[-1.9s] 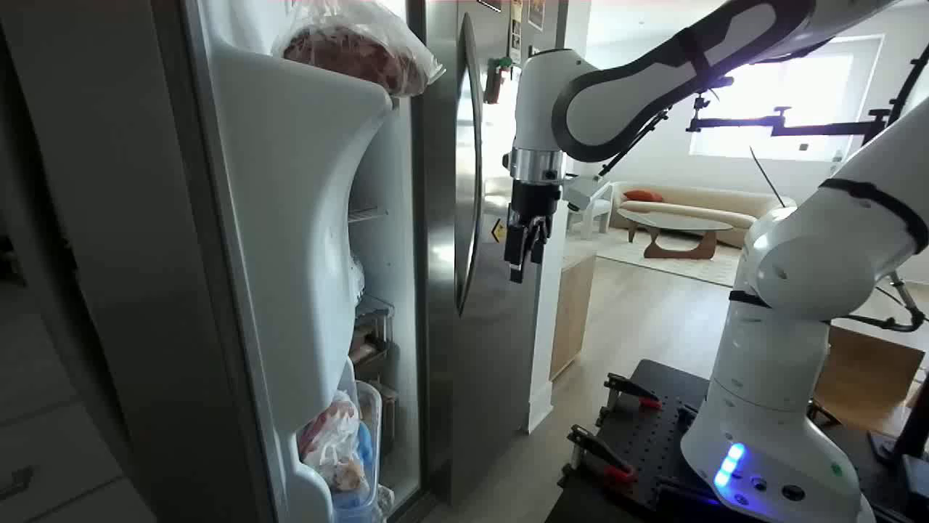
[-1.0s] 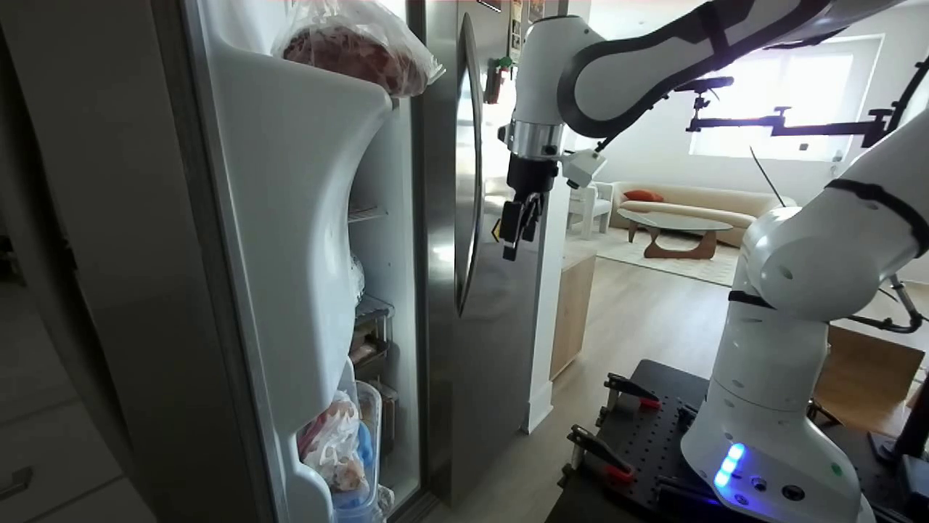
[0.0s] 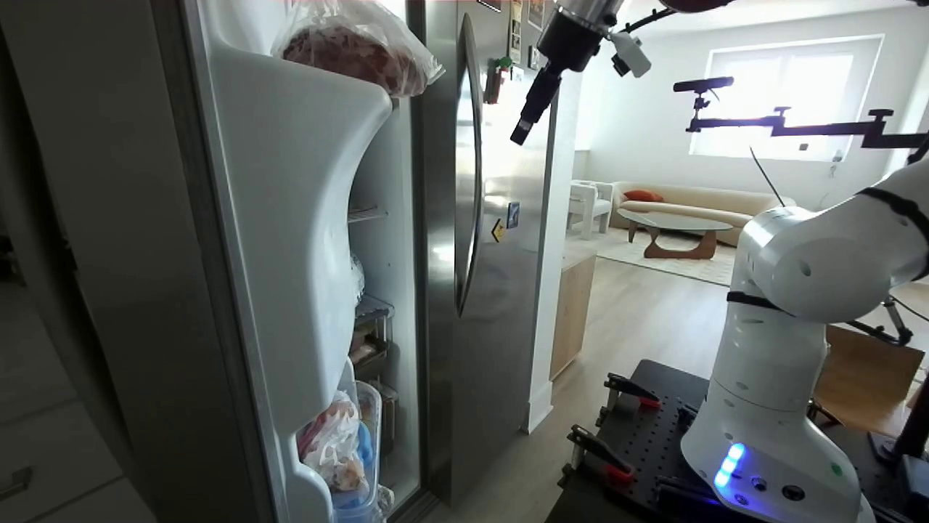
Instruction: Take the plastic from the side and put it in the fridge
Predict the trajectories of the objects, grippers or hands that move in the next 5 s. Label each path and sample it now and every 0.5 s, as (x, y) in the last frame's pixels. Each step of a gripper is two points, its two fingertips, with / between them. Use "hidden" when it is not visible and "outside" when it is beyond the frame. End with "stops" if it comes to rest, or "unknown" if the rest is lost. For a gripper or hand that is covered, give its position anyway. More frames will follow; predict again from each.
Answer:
clear plastic bag of meat: (356, 52) (356, 52) (356, 52) (356, 52) (356, 52) (356, 52) (356, 52) (356, 52) (355, 47) (360, 37) (383, 25)
gripper: (522, 123)/(515, 139) (500, 63)/(493, 80) (456, 15)/(450, 34) outside outside outside/(349, 1) (322, 10)/(326, 9) outside outside outside outside

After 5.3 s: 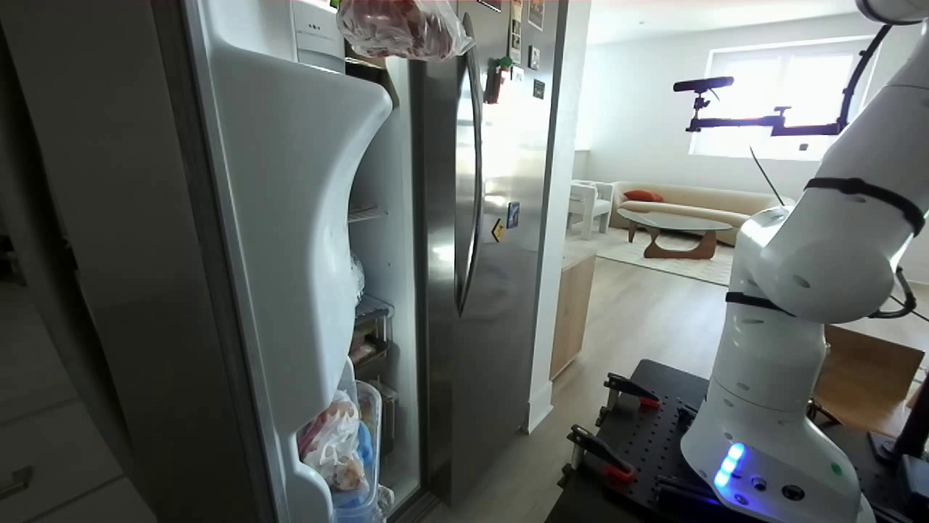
clear plastic bag of meat: (402, 19) (413, 21) (407, 25) (392, 22) (377, 20) (359, 26) (344, 29) (336, 29) (330, 33) stops
gripper: outside outside outside outside outside outside outside outside outside outside/(330, 6) (362, 7)/(330, 16)

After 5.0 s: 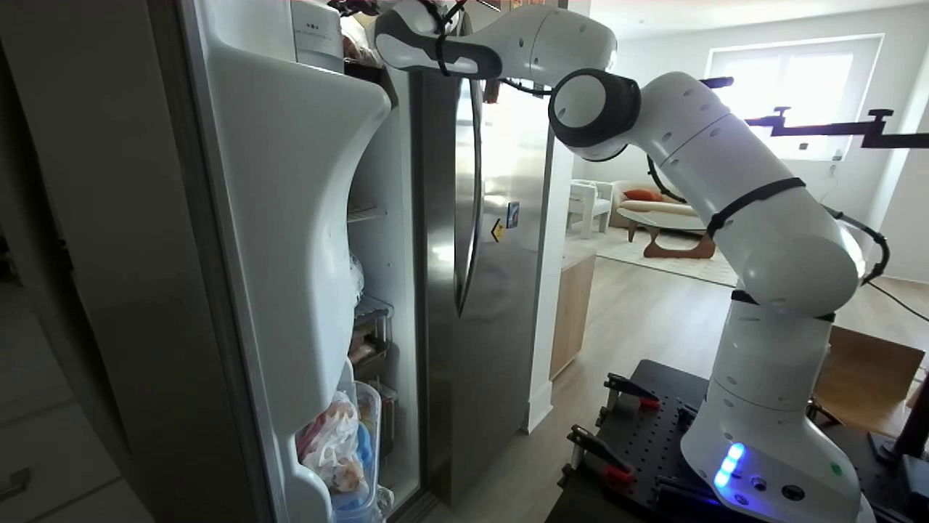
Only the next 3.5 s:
gripper: (362, 7)/(330, 16) (364, 16)/(333, 22) (365, 15)/(334, 21) outside outside outside outside outside

